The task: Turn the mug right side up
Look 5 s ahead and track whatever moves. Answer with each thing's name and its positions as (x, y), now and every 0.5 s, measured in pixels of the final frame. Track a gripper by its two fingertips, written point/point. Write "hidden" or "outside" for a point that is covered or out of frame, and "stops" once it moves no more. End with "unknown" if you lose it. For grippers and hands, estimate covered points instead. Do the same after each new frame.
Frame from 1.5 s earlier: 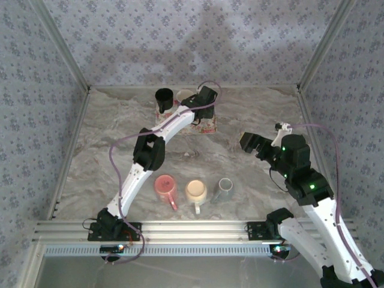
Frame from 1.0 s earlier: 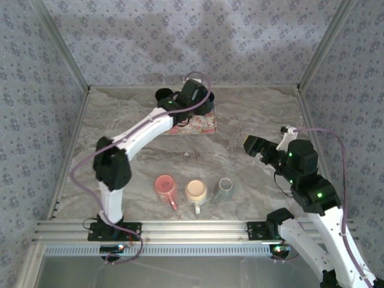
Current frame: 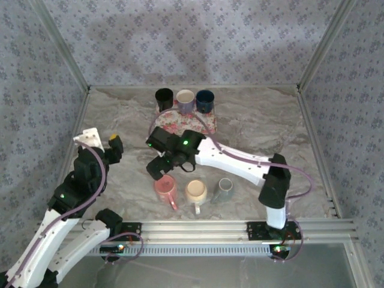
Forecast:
pink patterned mug: (166, 189) (166, 189) (166, 189) (166, 189) (167, 188) (176, 171) (192, 152) (211, 134) (222, 123) (222, 120) (214, 119)
robot's left gripper: (95, 140)/(114, 135) (98, 138)/(117, 134) (100, 138)/(118, 134) (100, 138)/(119, 135) (100, 138)/(119, 135) (107, 138)/(125, 135) (147, 133)/(162, 133) (198, 138)/(202, 137) (213, 139)/(211, 138) (216, 138)/(214, 138) (216, 139)/(215, 139)
robot's right gripper: (156, 171)/(175, 156) (155, 184)/(173, 169) (155, 188)/(173, 173) (159, 195)/(177, 181) (160, 195)/(177, 182) (161, 185)/(178, 174) (194, 134)/(213, 133) (215, 127)/(228, 128) (220, 122)/(228, 124) (223, 120)/(227, 120) (222, 122)/(225, 121)

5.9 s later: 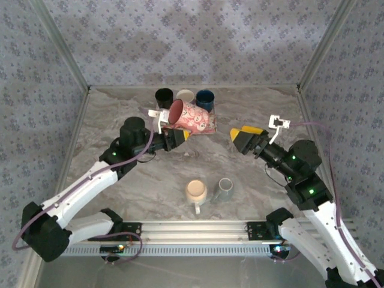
pink patterned mug: (189, 118) (171, 117) (170, 115) (173, 115) (168, 116) (164, 118) stops
robot's left gripper: (186, 132)/(188, 133) (172, 131)/(176, 132) (169, 128)/(172, 128) (171, 125)/(174, 126) (166, 127)/(169, 127) (163, 129)/(166, 129) (161, 127)/(167, 127) (151, 123)/(165, 122) (130, 124)/(147, 123) (129, 135)/(146, 136) (132, 135)/(148, 138)
robot's right gripper: (232, 130)/(242, 128) (234, 133)/(246, 132) (236, 140)/(247, 137) (236, 142)/(249, 140) (236, 143)/(249, 140) (235, 145)/(249, 142) (235, 145)/(249, 142) (235, 144)/(250, 142) (194, 164)/(215, 156) (186, 178)/(210, 175) (184, 187)/(208, 185)

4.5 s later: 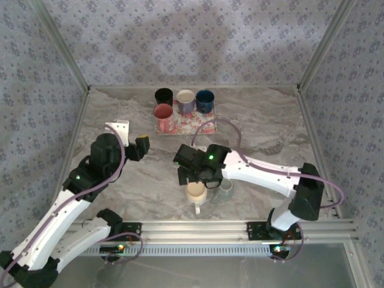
cream white mug: (196, 193) (196, 193) (195, 192) (199, 182) (209, 157) (219, 132) (220, 123) (219, 122) (217, 125) (216, 128) (205, 122)
robot's left gripper: (129, 135)/(146, 136) (132, 135)/(148, 138) (132, 135)/(148, 138) (133, 136)/(149, 139) (143, 138)/(158, 143) (184, 140)/(192, 142) (207, 138)/(205, 138) (210, 139)/(208, 139) (211, 141)/(211, 141) (210, 146)/(210, 147) (199, 137)/(200, 138)
robot's right gripper: (186, 178)/(210, 175) (184, 187)/(208, 185) (185, 195)/(208, 193) (186, 192)/(206, 190) (184, 161)/(204, 160) (211, 127)/(226, 131) (212, 123)/(219, 123) (212, 121)/(216, 122) (212, 123)/(216, 124) (215, 129)/(221, 129) (244, 129)/(261, 132)

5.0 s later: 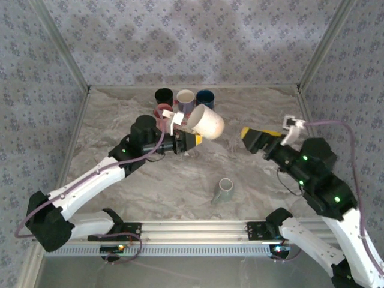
cream white mug: (205, 122) (198, 120) (193, 119) (191, 119) (188, 119) (185, 119) stops
robot's left gripper: (199, 138)/(201, 138) (190, 128)/(193, 129) (186, 131)/(189, 132) (185, 131)/(188, 132) (181, 130)/(183, 131) (179, 130)/(182, 131) (176, 127)/(185, 128) (168, 114)/(178, 115) (157, 121)/(167, 124) (157, 123)/(169, 128) (156, 123)/(168, 129)
robot's right gripper: (243, 129)/(260, 132) (251, 139)/(271, 142) (248, 144)/(267, 145) (244, 147)/(264, 148) (243, 147)/(262, 149) (243, 148)/(262, 149) (243, 149)/(262, 150) (240, 150)/(260, 156) (228, 169)/(250, 181) (220, 173)/(239, 188) (218, 180)/(235, 194)

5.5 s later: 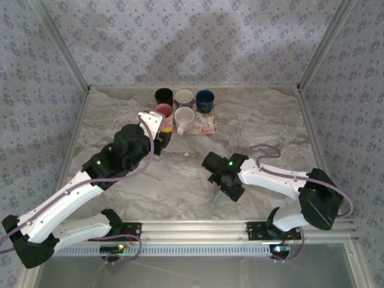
grey mug: (223, 190) (225, 174) (226, 152) (226, 130) (225, 122) (224, 121) (222, 122) (216, 122) (211, 121) (208, 121) (207, 120)
robot's left gripper: (156, 123)/(168, 129) (160, 124)/(172, 130) (174, 130)/(186, 130) (198, 136)/(200, 131) (213, 140)/(210, 136) (219, 139)/(217, 138) (219, 140)/(219, 139) (213, 143)/(214, 143) (203, 133)/(205, 133) stops
robot's right gripper: (217, 183)/(232, 195) (219, 180)/(233, 190) (226, 147)/(237, 155) (227, 127)/(233, 131) (226, 121)/(229, 124) (226, 122)/(228, 125) (225, 124)/(227, 126) (230, 128)/(238, 132) (247, 137)/(262, 144) (249, 143)/(265, 150) (249, 147)/(266, 153)

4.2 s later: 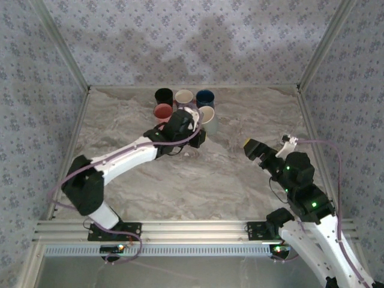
robot's left gripper: (202, 134)/(204, 134) (203, 132)/(206, 132) (200, 131)/(202, 132) (200, 130)/(202, 130) (197, 128)/(204, 129) (195, 124)/(202, 125) (180, 129)/(197, 135) (110, 125)/(133, 119) (100, 143)/(122, 139) (108, 144)/(128, 141) (109, 138)/(129, 136)
robot's right gripper: (247, 140)/(263, 147) (249, 145)/(265, 151) (248, 149)/(264, 155) (247, 150)/(263, 156) (247, 151)/(263, 157) (249, 149)/(266, 155) (248, 149)/(268, 154) (250, 138)/(275, 141) (248, 139)/(271, 138) (257, 150)/(278, 151) (256, 134)/(276, 135)

